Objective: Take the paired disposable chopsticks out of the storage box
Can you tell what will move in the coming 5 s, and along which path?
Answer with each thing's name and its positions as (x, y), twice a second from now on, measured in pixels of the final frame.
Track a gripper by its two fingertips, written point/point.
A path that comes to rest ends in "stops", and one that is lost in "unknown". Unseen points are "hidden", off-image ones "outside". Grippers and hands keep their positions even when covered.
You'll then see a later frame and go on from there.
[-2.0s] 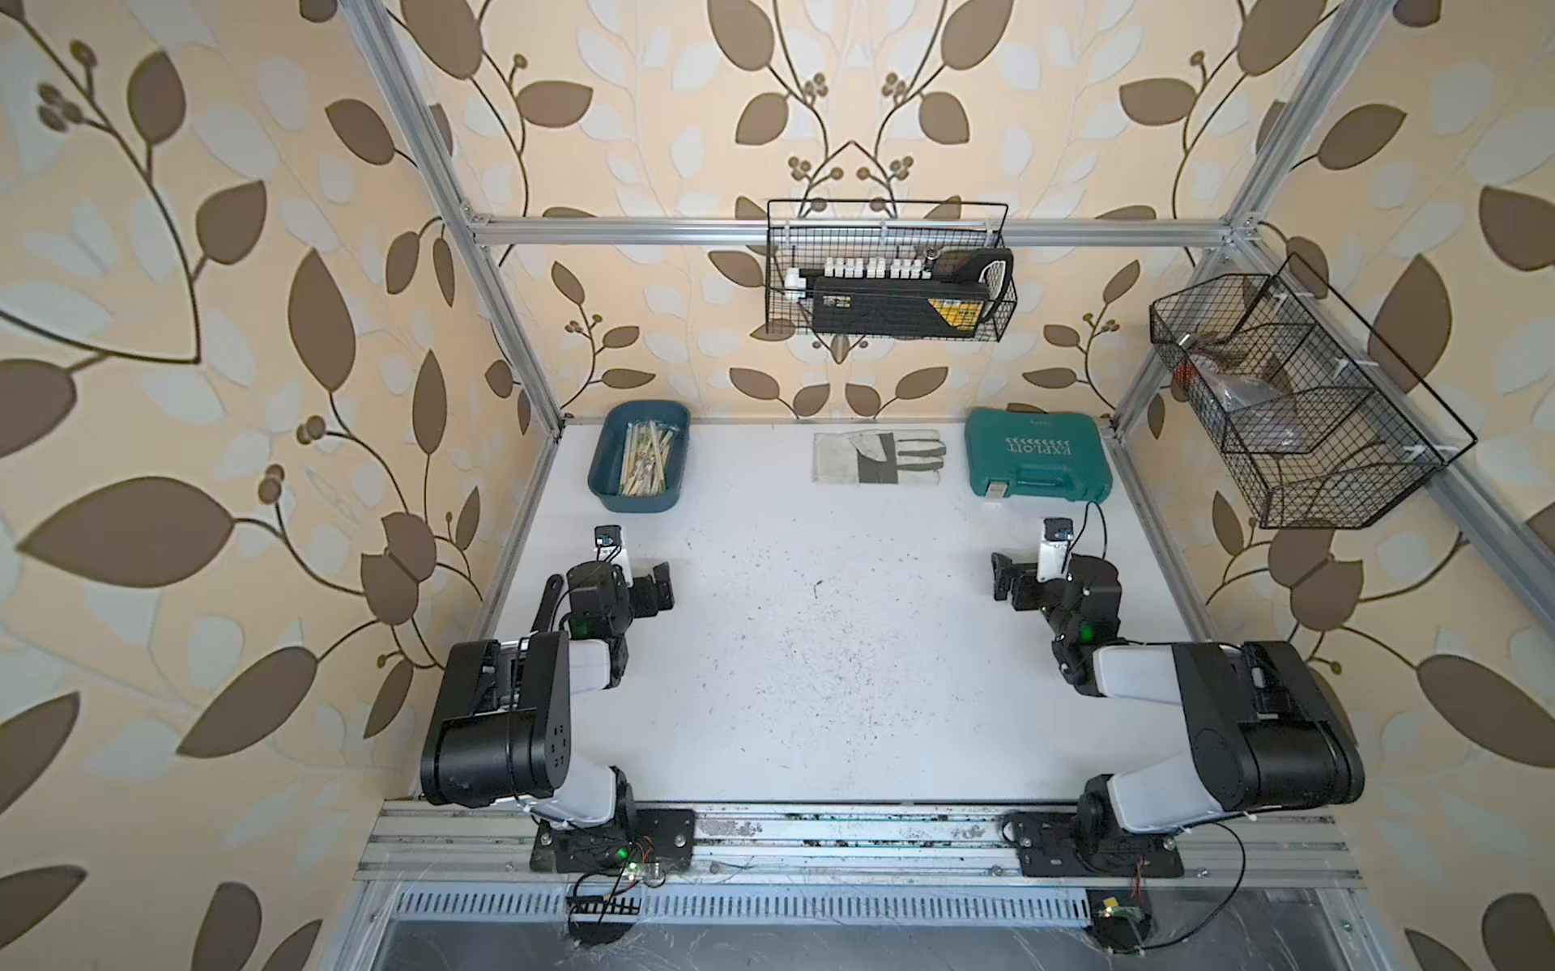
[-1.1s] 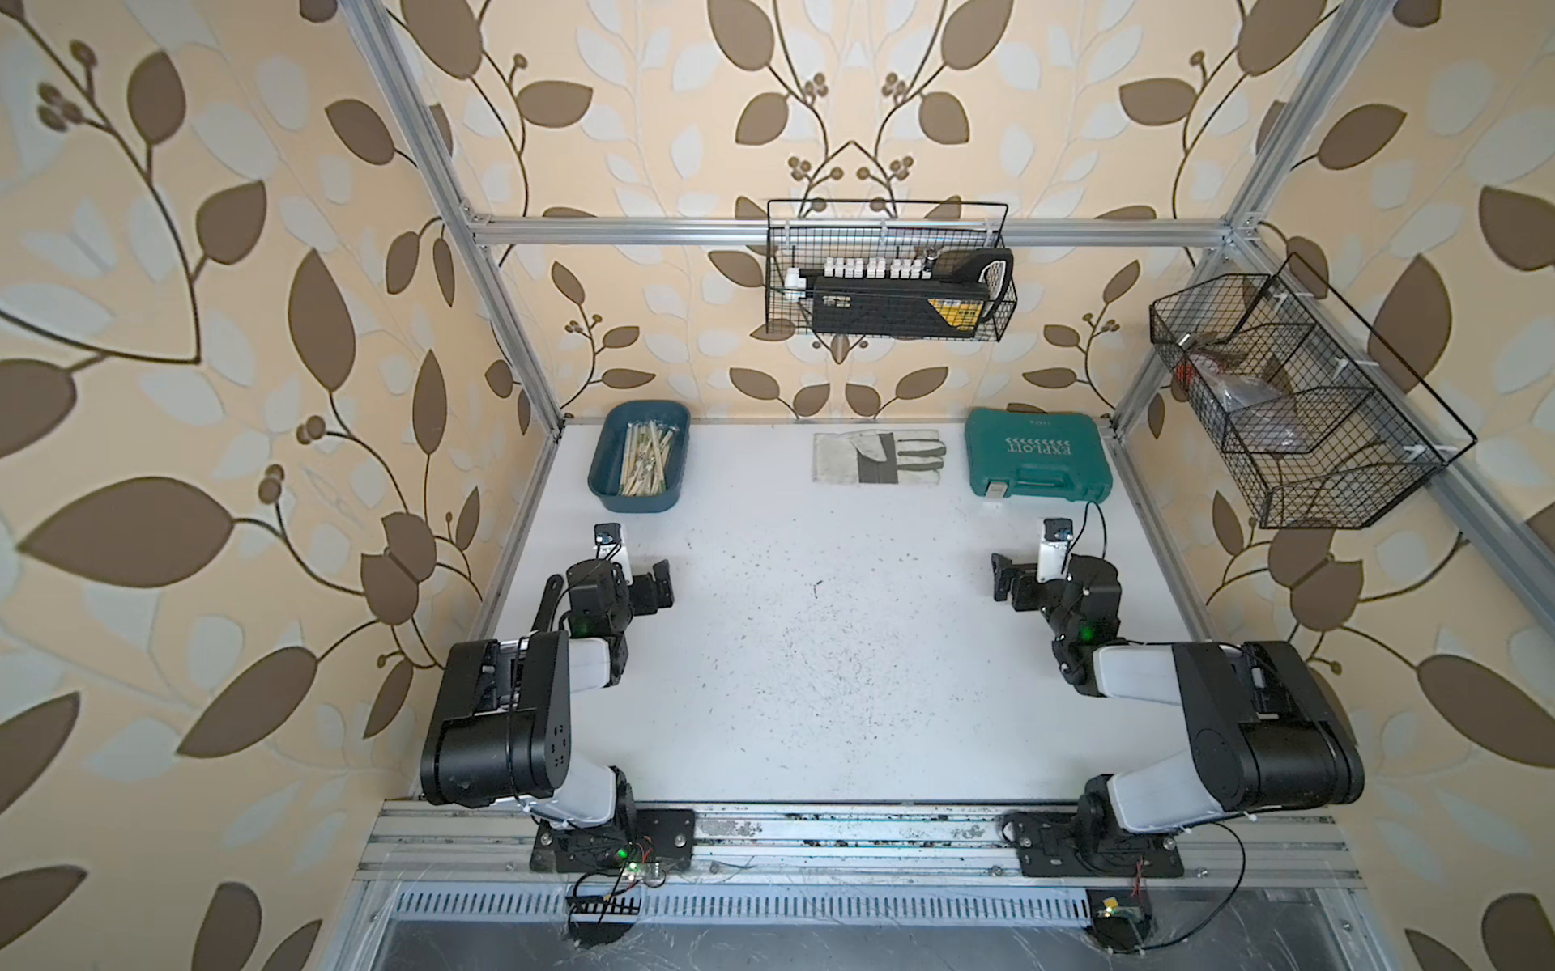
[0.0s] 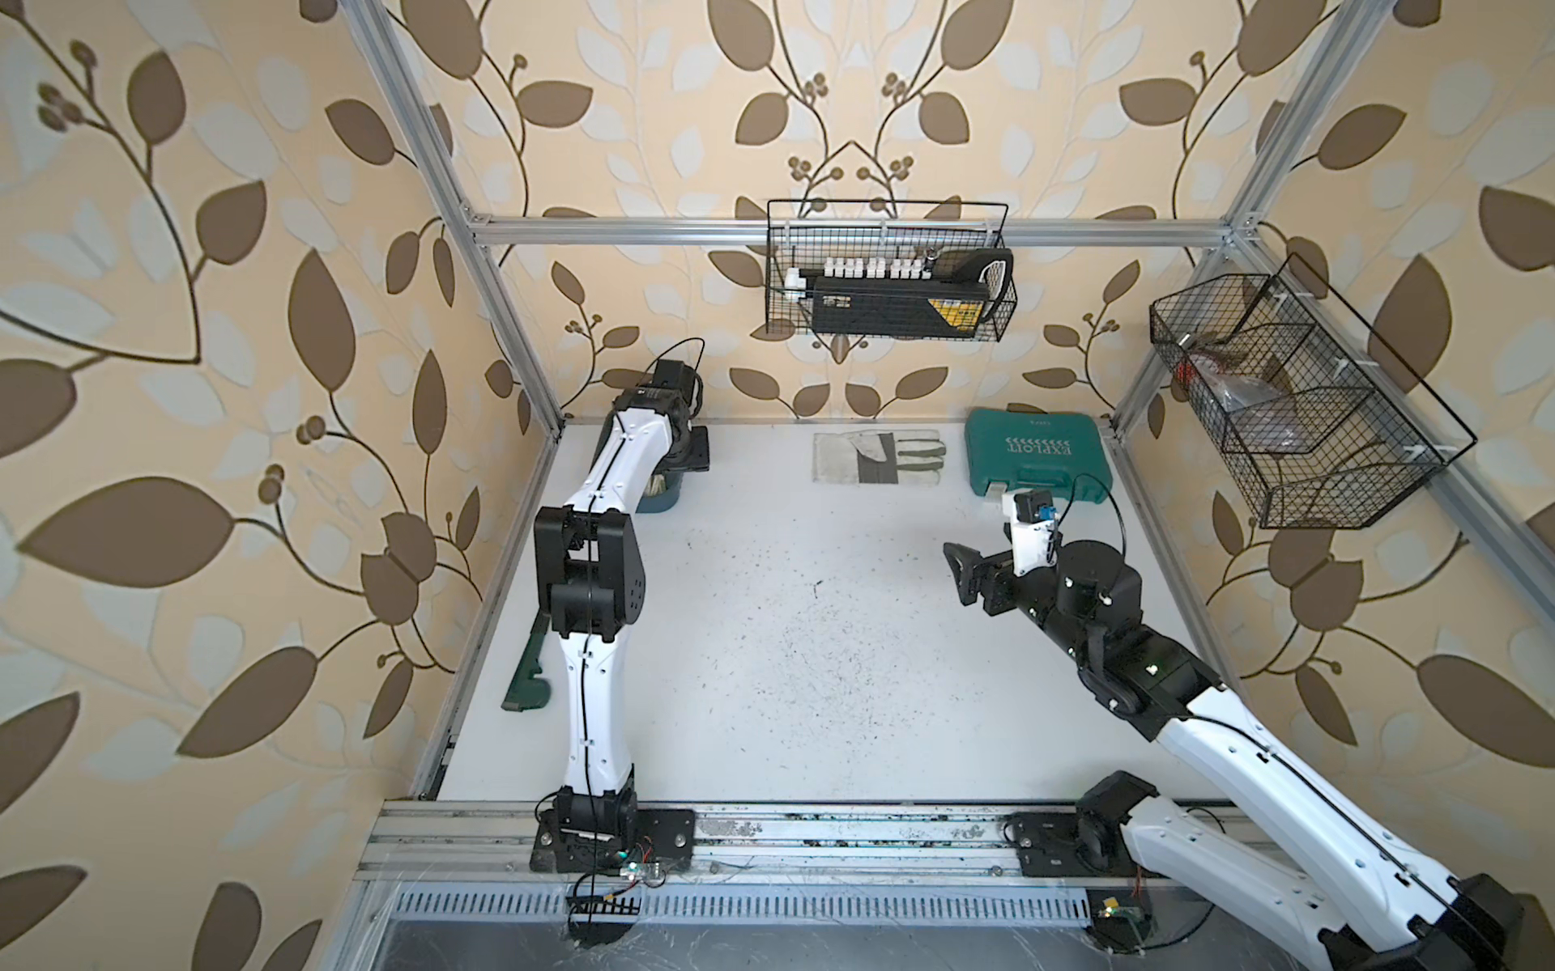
dark teal storage box: (639, 456) (634, 460) (636, 471) (683, 524) (770, 585) (848, 590) stops
wrapped chopstick pair with green band: hidden hidden hidden (688, 529) (775, 592) (853, 600) stops
chopstick pair in printed wrapper: hidden hidden hidden (680, 529) (768, 592) (843, 597) stops
chopstick pair in green-lettered wrapper: hidden hidden hidden (675, 529) (763, 592) (838, 597) stops
chopstick pair in printed wrapper: hidden hidden hidden (685, 529) (775, 592) (850, 600) stops
pale chopstick pair in clear wrapper: hidden hidden hidden (673, 529) (761, 592) (836, 600) stops
robot's left gripper: (669, 466)/(699, 463) (665, 480)/(685, 479) (674, 484)/(679, 484) (732, 543)/(736, 543) (823, 611)/(828, 611) (902, 624)/(907, 625) (911, 622)/(919, 622) (904, 627)/(919, 628) (866, 567)/(905, 569) (675, 620)/(741, 627) (713, 627)/(774, 653)
robot's right gripper: (947, 546)/(1003, 530) (965, 564)/(1020, 553) (977, 563)/(1033, 554) (978, 570)/(1033, 561) (1002, 599)/(1055, 593) (1017, 616)/(1072, 612) (1028, 619)/(1085, 616) (1030, 618)/(1089, 616) (1037, 612)/(1094, 615) (880, 600)/(916, 586) (846, 585)/(873, 576)

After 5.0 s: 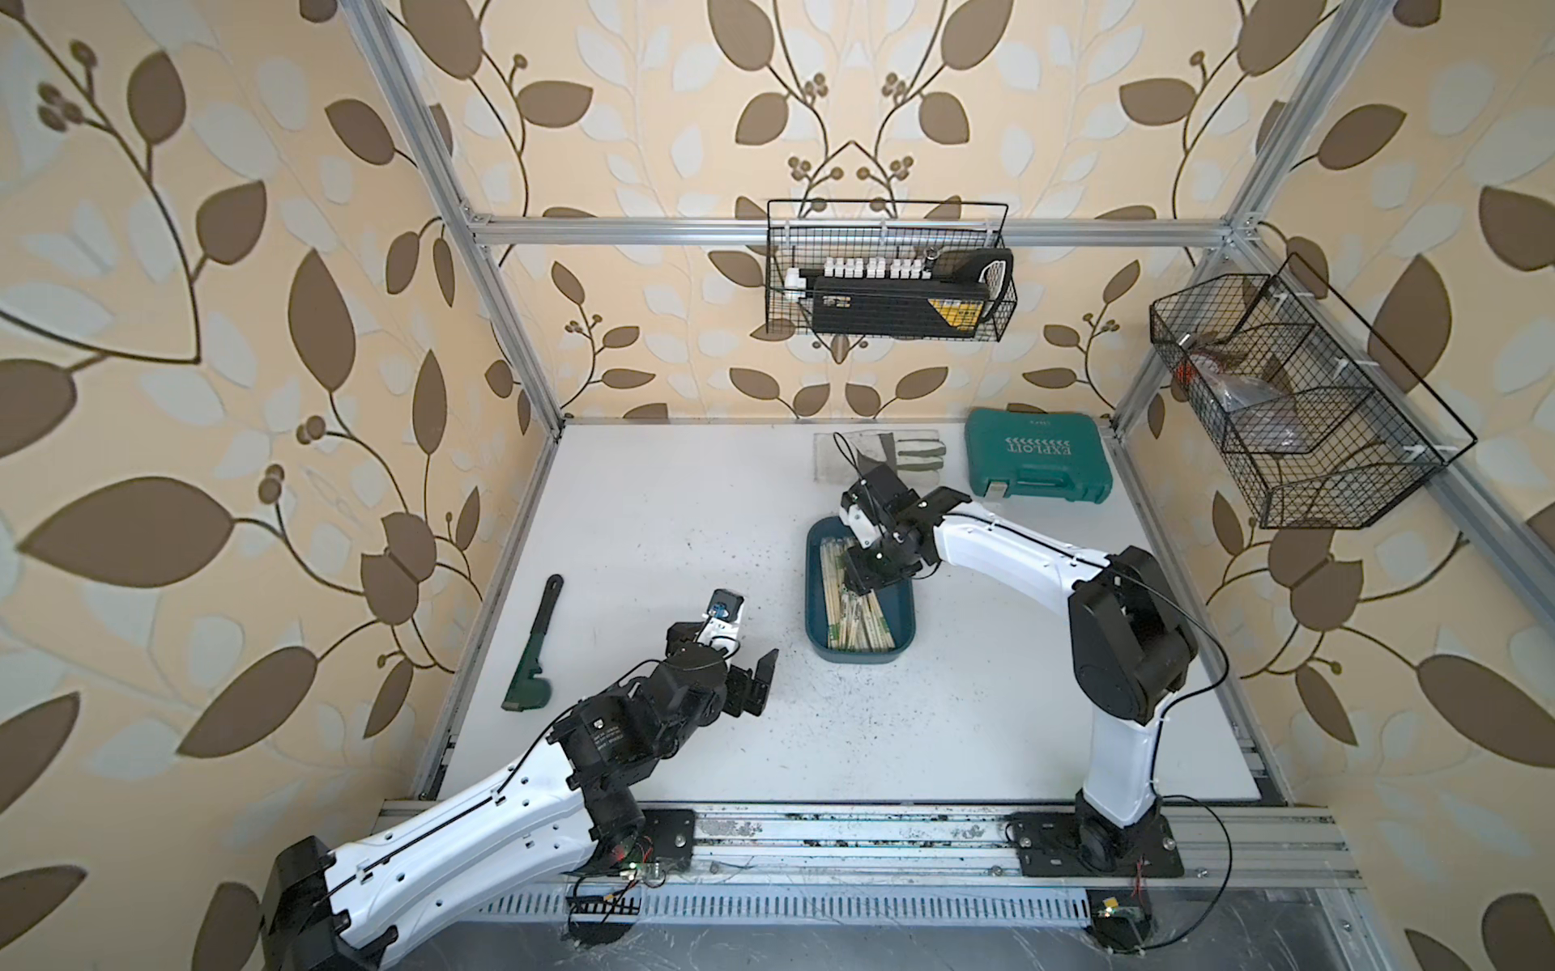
wrapped chopstick pair with green band: (863, 597) (863, 597) (864, 597) (870, 595) (875, 583) (906, 571) (938, 571) (931, 592) (925, 599) stops
robot's left gripper: (713, 626)/(774, 653) (719, 622)/(779, 650) (721, 627)/(780, 656) (723, 629)/(782, 659) (723, 629)/(782, 658) (729, 617)/(790, 645) (737, 615)/(797, 644) (737, 616)/(797, 644) (736, 616)/(797, 643) (740, 607)/(802, 632) (814, 539)/(844, 543)
robot's right gripper: (846, 584)/(873, 575) (846, 580)/(867, 573) (848, 575)/(866, 570) (855, 573)/(861, 571) (857, 559)/(860, 558) (879, 509)/(881, 508) (934, 542)/(936, 542) (925, 568)/(928, 568) (918, 574)/(929, 575) (921, 560)/(938, 562) (954, 568)/(978, 569)

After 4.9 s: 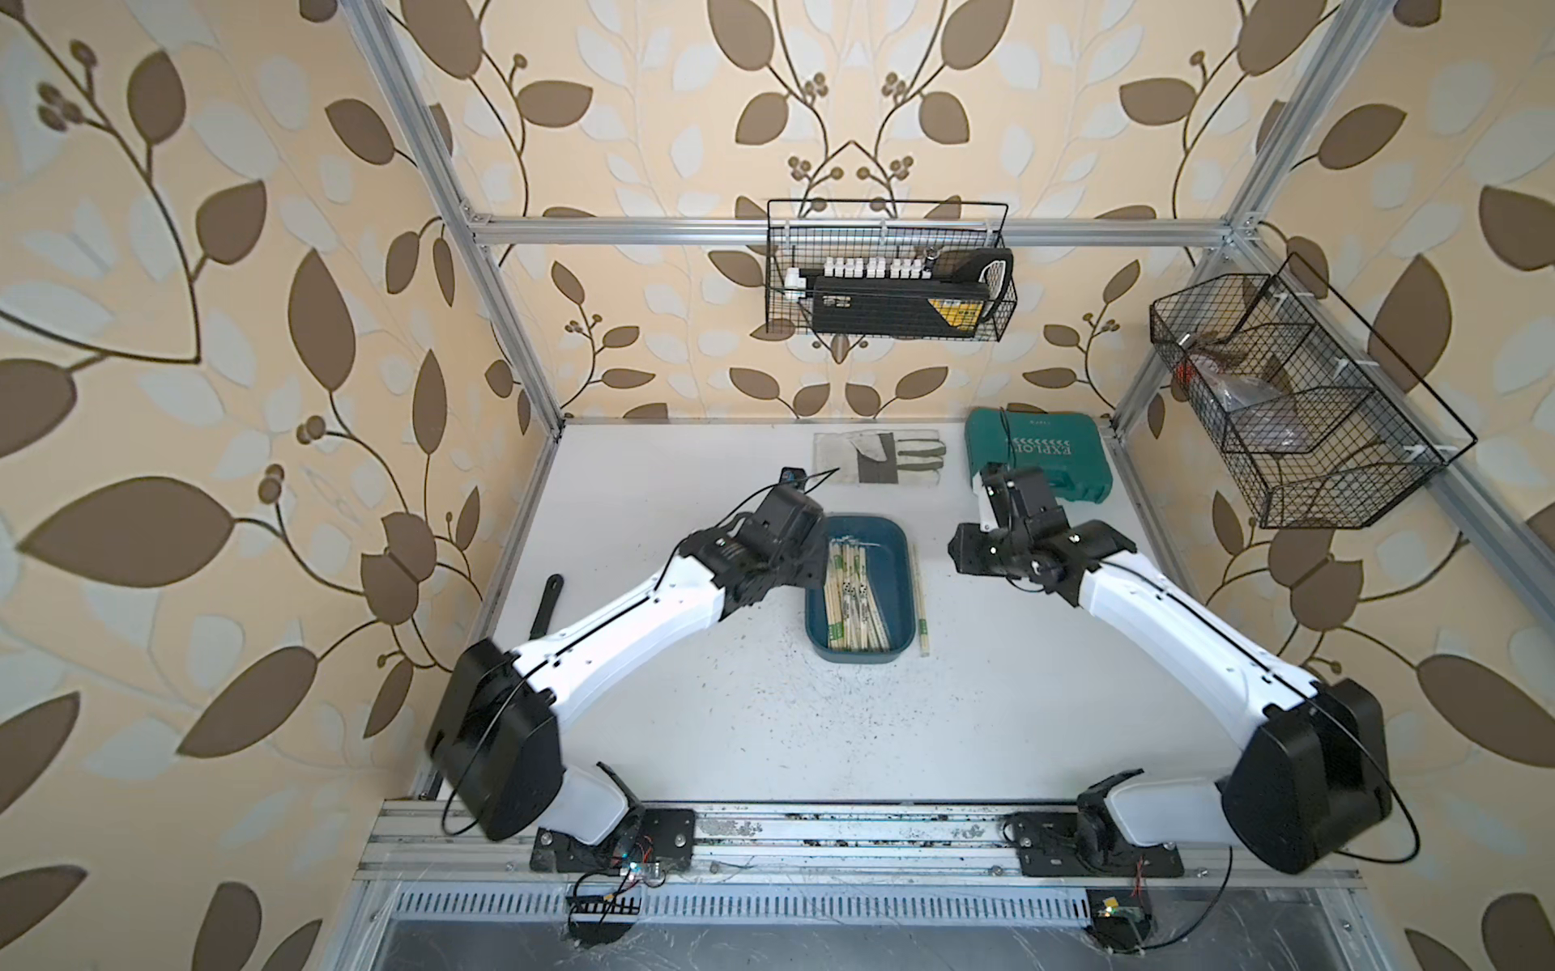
chopstick pair in printed wrapper: (853, 595) (853, 595) (853, 595) (853, 595) (852, 592) (846, 580) (785, 580) (770, 590) (775, 598) stops
robot's left gripper: (787, 552)/(825, 557) (842, 565)/(864, 569) (837, 585)/(859, 587) (846, 590)/(854, 591) (849, 588)/(852, 588) (849, 568)/(852, 568) (792, 556)/(796, 556) (769, 580)/(772, 580) (776, 590)/(781, 590) (773, 593)/(787, 592) (751, 576)/(777, 574)
robot's right gripper: (949, 547)/(973, 549) (947, 599)/(973, 595) (967, 584)/(1000, 582) (969, 583)/(1003, 581) (968, 585)/(1002, 583) (968, 585)/(1002, 583) (965, 586)/(1001, 583) (960, 590)/(997, 586) (959, 591)/(996, 586) (959, 591)/(996, 586) (894, 570)/(930, 556)

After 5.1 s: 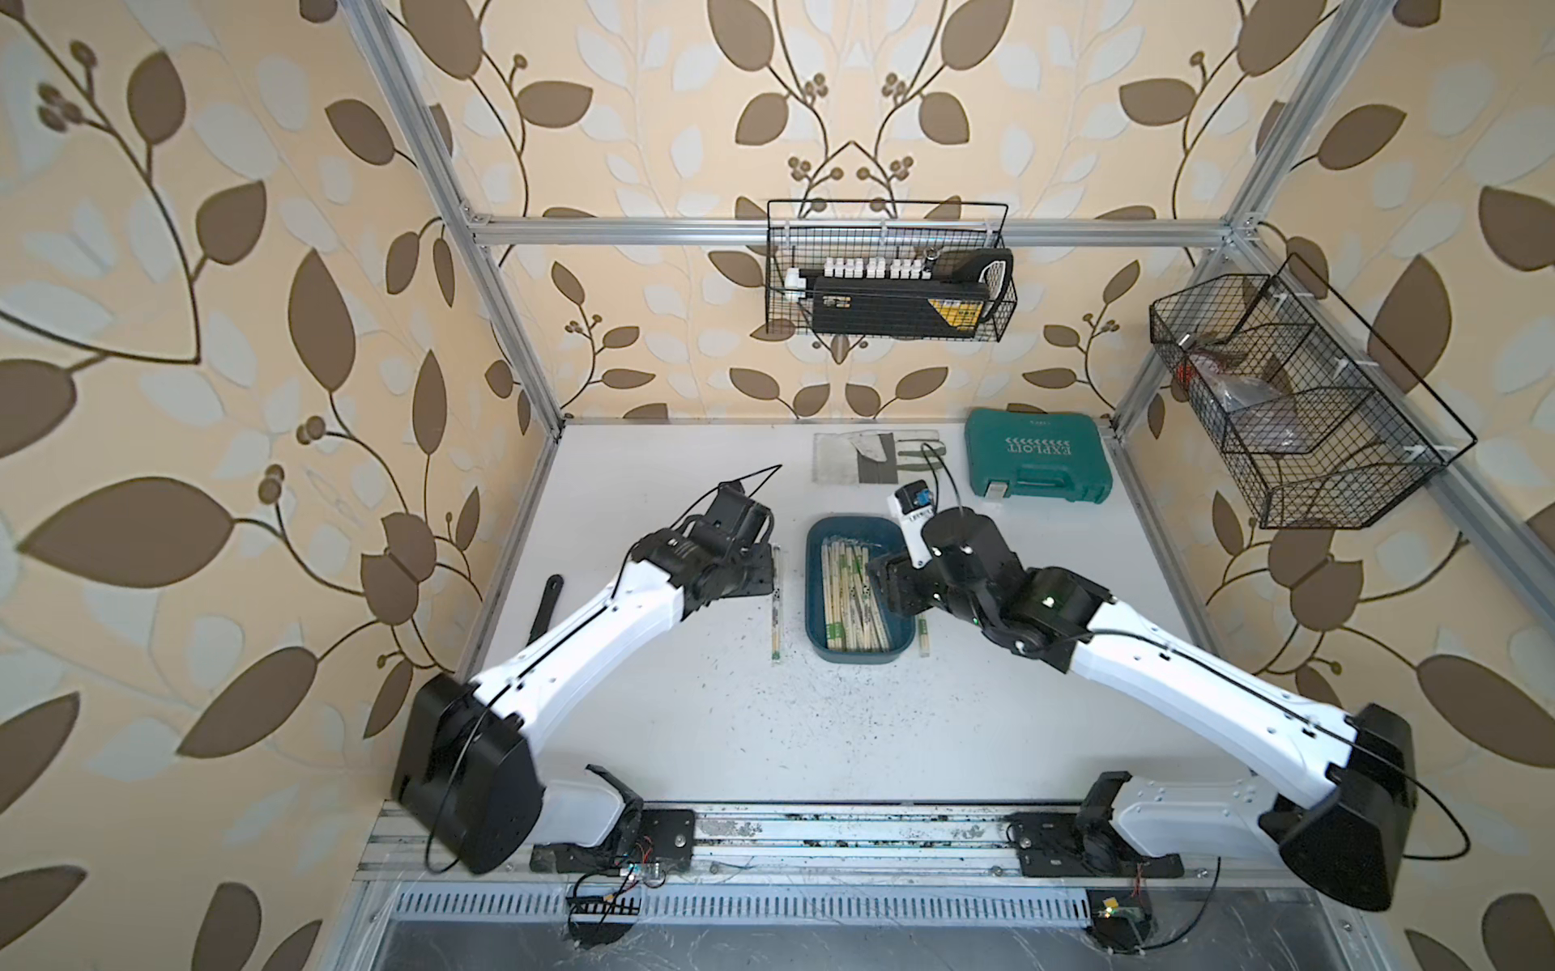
robot's left gripper: (739, 572)/(767, 571) (717, 613)/(757, 622) (724, 621)/(763, 632) stops
robot's right gripper: (870, 567)/(905, 553) (845, 576)/(873, 571) (838, 583)/(861, 580) (840, 587)/(860, 585) (848, 583)/(854, 582) (851, 568)/(856, 568) (861, 546)/(867, 546) (854, 554)/(860, 555) (852, 557)/(858, 558) (856, 556)/(863, 557) (841, 570)/(858, 568)

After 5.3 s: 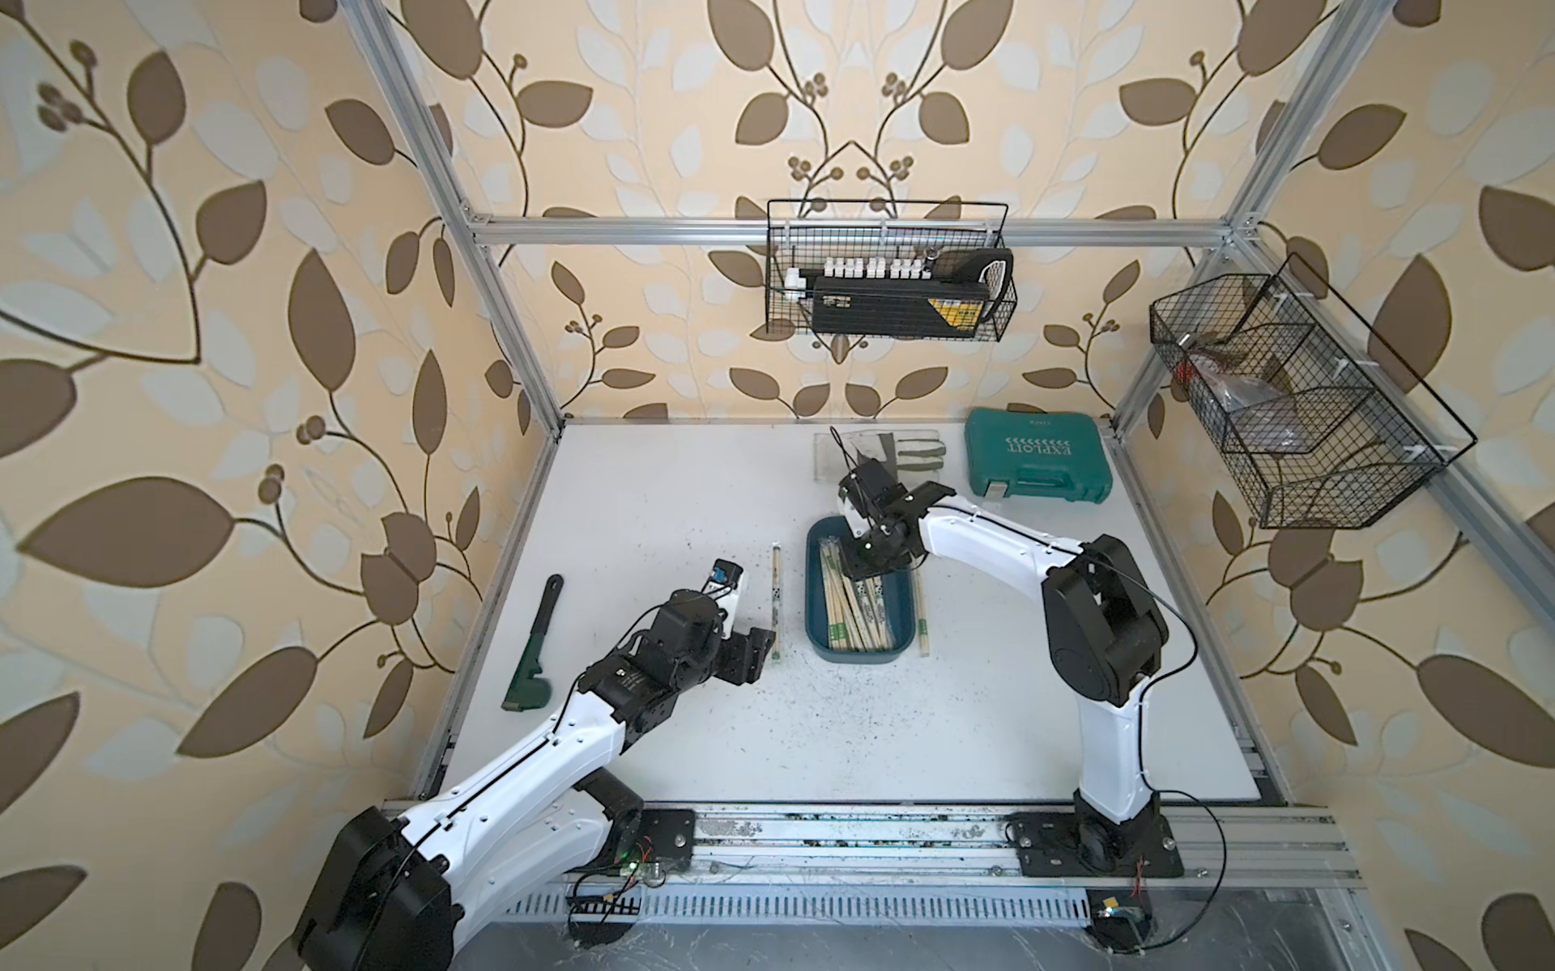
chopstick pair in printed wrapper: (860, 597) (860, 597) (860, 597) (863, 590) (870, 575) (931, 561) (952, 597) (947, 598) stops
robot's left gripper: (731, 623)/(773, 637) (732, 623)/(773, 637) (732, 623)/(774, 638) (731, 624)/(774, 638) (732, 622)/(775, 637) (731, 622)/(776, 637) (731, 623)/(776, 639) (732, 624)/(777, 639) (731, 625)/(776, 640) (758, 570)/(804, 581) (734, 617)/(785, 636)
robot's right gripper: (844, 570)/(863, 566) (851, 576)/(867, 572) (851, 575)/(865, 571) (858, 573)/(863, 572) (857, 536)/(862, 535) (918, 525)/(923, 525) (944, 571)/(950, 571) (930, 571)/(937, 571) (927, 570)/(940, 571) (930, 563)/(952, 564) (857, 579)/(880, 575)

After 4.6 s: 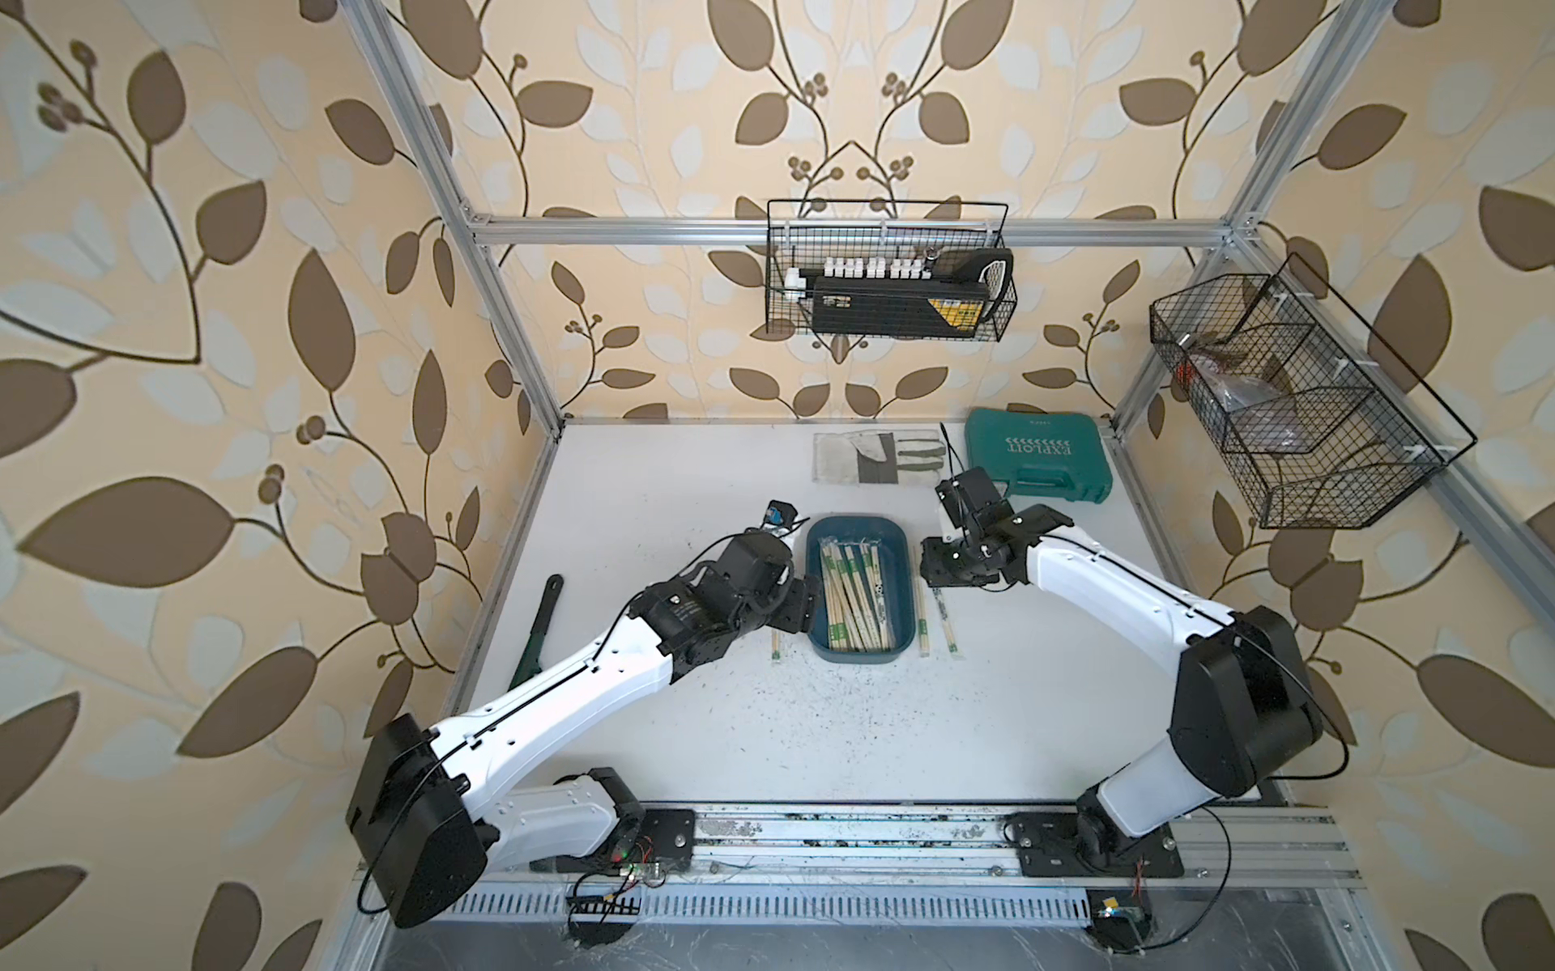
pale chopstick pair in clear wrapper: (845, 597) (845, 597) (845, 597) (845, 597) (861, 583) (897, 561) (965, 583) (967, 590) stops
robot's left gripper: (772, 575)/(819, 588) (724, 622)/(776, 641) (723, 634)/(776, 654) stops
robot's right gripper: (922, 570)/(945, 570) (844, 581)/(867, 576) (832, 590)/(849, 586) (835, 589)/(843, 587) (843, 571)/(849, 570) (887, 526)/(893, 526) (956, 558)/(962, 559) (958, 569)/(964, 569) stops

